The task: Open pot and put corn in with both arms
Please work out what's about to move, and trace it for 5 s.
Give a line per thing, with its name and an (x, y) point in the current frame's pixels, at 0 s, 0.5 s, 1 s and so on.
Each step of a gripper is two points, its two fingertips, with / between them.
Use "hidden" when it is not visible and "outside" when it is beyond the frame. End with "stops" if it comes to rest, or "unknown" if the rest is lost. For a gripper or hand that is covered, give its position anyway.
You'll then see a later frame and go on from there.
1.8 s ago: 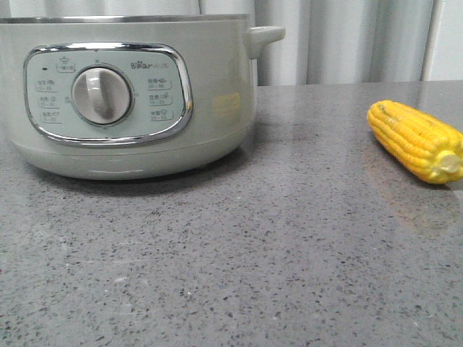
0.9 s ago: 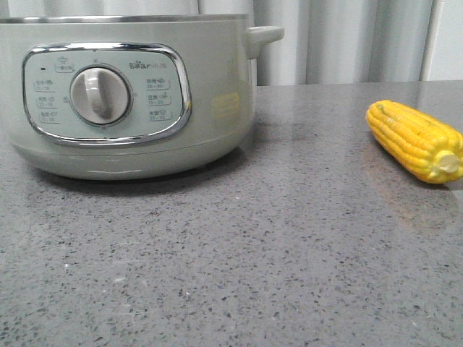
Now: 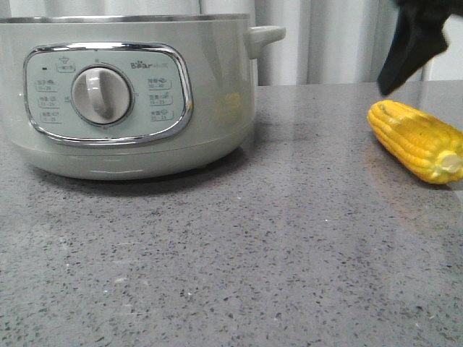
yellow corn cob: (417, 142) (413, 126) (264, 59) (145, 6) hidden hidden hidden hidden hidden hidden hidden
right gripper: (383, 94)/(462, 80) (395, 127)/(457, 117) outside outside outside outside outside outside outside outside outside

